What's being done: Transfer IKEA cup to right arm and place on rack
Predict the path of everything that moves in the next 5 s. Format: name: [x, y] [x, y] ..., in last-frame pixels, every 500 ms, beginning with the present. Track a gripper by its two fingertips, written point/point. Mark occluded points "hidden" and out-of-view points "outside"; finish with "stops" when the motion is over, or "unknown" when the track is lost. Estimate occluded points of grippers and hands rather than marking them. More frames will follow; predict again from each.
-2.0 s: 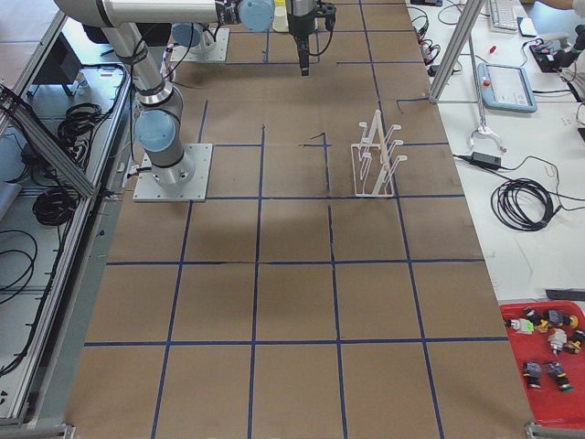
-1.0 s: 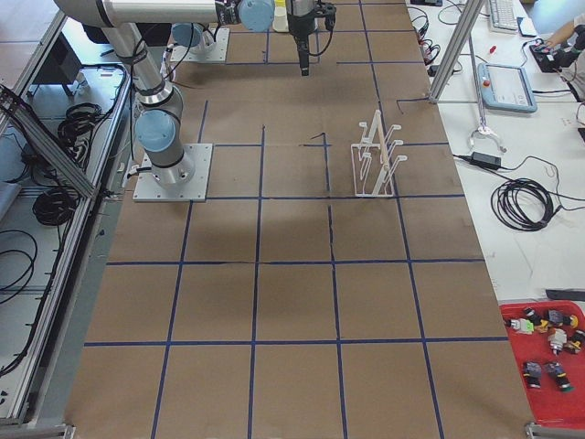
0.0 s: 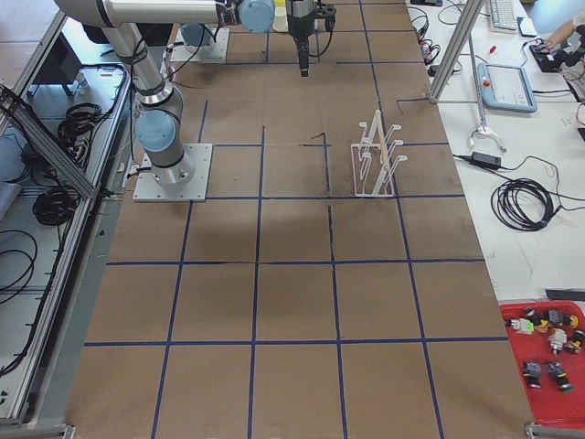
robot's left gripper: outside outside outside outside/[317, 6] [310, 13]/[311, 22] [308, 15]/[309, 24] [310, 18]/[310, 21] [311, 12]/[311, 12] outside outside outside
robot's right gripper: [304, 58]/[305, 76] [304, 59]/[304, 76] [304, 60]/[305, 77] [305, 61]/[306, 79] [320, 65]/[319, 83] [329, 52]/[324, 76] [331, 36]/[324, 62] [328, 24]/[319, 51] [322, 14]/[314, 40] [319, 14]/[311, 39] [318, 17]/[311, 41]

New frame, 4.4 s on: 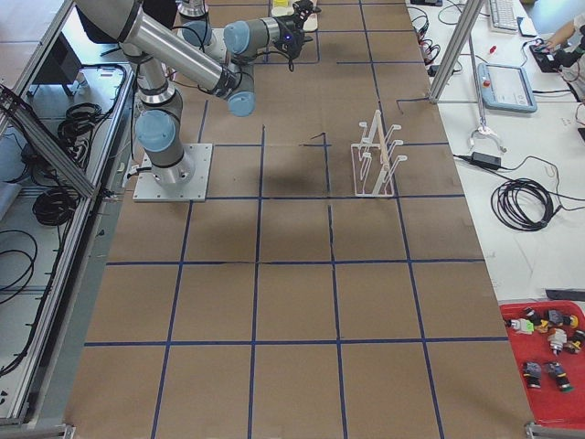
light blue cup: hidden hidden [357, 5] [348, 12] [334, 23] [324, 30] stops
robot's left gripper: outside outside outside [341, 9]/[341, 9] [321, 28]/[320, 28] [314, 30]/[314, 30] stops
robot's right gripper: [320, 12]/[312, 38] [318, 17]/[311, 41] [320, 19]/[310, 41] [320, 22]/[309, 42] [324, 24]/[312, 44] [325, 29]/[312, 48] [327, 33]/[313, 51] [328, 30]/[314, 49] [329, 27]/[315, 46] [330, 28]/[317, 45] [330, 29]/[319, 43]

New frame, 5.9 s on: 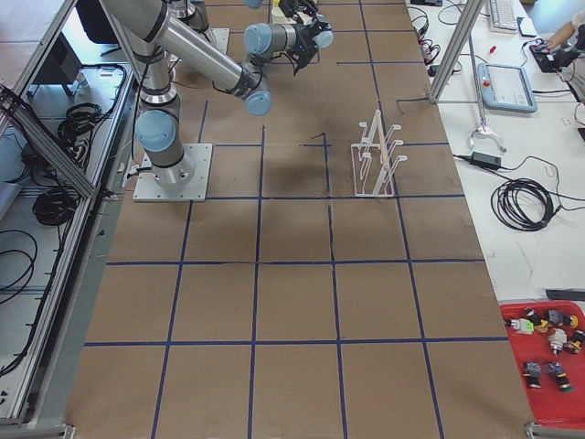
light blue cup: [321, 32] [346, 39] [372, 46] [387, 69] [401, 92] [415, 115] [411, 117] [404, 126] [397, 136] stops
robot's left gripper: [321, 22]/[304, 24] [327, 6]/[315, 8] [337, 2]/[334, 6] outside/[326, 3] outside outside outside outside outside outside/[280, 9] [280, 12]/[278, 21]
robot's right gripper: [331, 29]/[320, 43] [350, 30]/[342, 47] [385, 42]/[381, 63] [406, 69]/[406, 89] [420, 95]/[423, 111] [418, 105]/[421, 121] [412, 107]/[415, 122] [408, 109]/[410, 124] [407, 102]/[411, 123] [410, 78]/[415, 100] [394, 43]/[401, 65]

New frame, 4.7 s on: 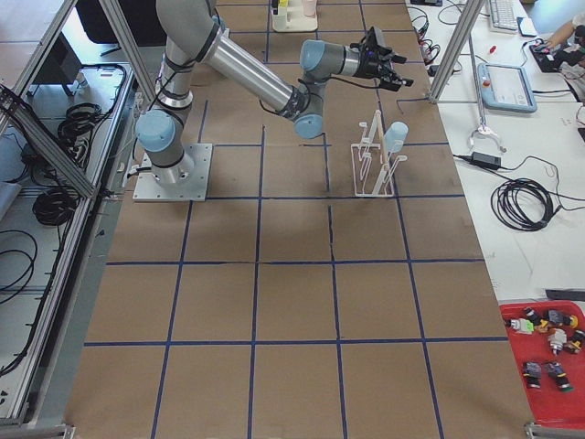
cream white cup: [280, 19] [280, 18] [280, 18] [286, 12] [295, 3] hidden hidden [344, 1] [347, 4] [344, 10] [340, 16]
robot's left gripper: [279, 5]/[278, 15] [280, 13]/[278, 23] [281, 14]/[279, 24] [282, 19]/[282, 20] [295, 2]/[295, 2] outside outside outside outside [337, 7]/[337, 7] [331, 18]/[331, 18]
robot's right gripper: [407, 64]/[413, 84] [386, 35]/[392, 58] [371, 25]/[375, 53] [354, 22]/[353, 52] [337, 20]/[333, 49] [337, 21]/[329, 47] [338, 18]/[330, 43] [338, 17]/[330, 42] [338, 18]/[330, 43] [339, 21]/[330, 46] [342, 31]/[332, 54]

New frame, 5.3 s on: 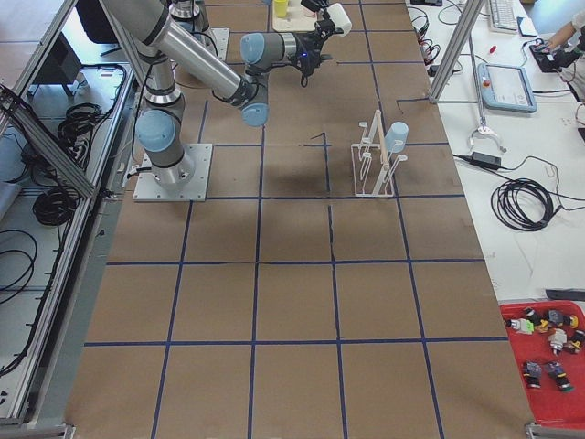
robot's left gripper: [330, 20]/[330, 20] [330, 20]/[329, 20] [330, 20]/[329, 20] [330, 20]/[329, 20] [330, 20]/[329, 20] [330, 20]/[329, 20] [329, 20]/[329, 20] [329, 19]/[329, 19] [331, 19]/[329, 19] [335, 15]/[322, 15] [340, 4]/[326, 4]
robot's right gripper: [344, 36]/[333, 58] [343, 37]/[331, 58] [339, 33]/[326, 53] [341, 26]/[327, 46] [344, 21]/[330, 41] [351, 18]/[337, 38] [350, 17]/[337, 37] [349, 18]/[338, 33] stops

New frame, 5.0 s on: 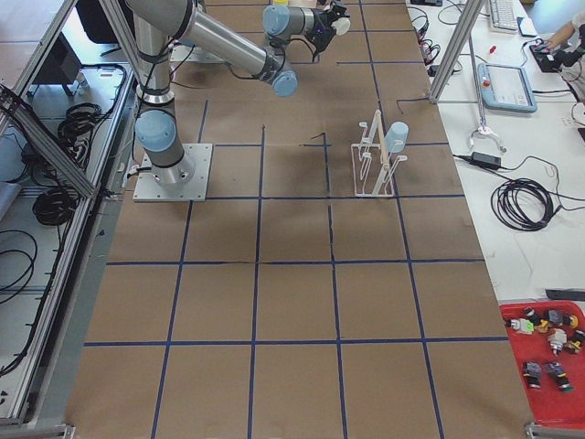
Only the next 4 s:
cream white cup: [338, 21] [351, 29] [368, 44] [386, 61] [400, 84] [409, 114] [419, 143] [419, 156] [413, 154]
robot's left gripper: [339, 5]/[326, 5] outside [348, 0]/[349, 4] outside/[330, 2] outside outside outside stops
robot's right gripper: [348, 17]/[338, 32] [361, 23]/[351, 38] [383, 37]/[374, 54] [396, 51]/[393, 73] [411, 80]/[412, 99] [426, 117]/[429, 133] [431, 144]/[434, 160] [429, 147]/[432, 162] [421, 143]/[423, 158]

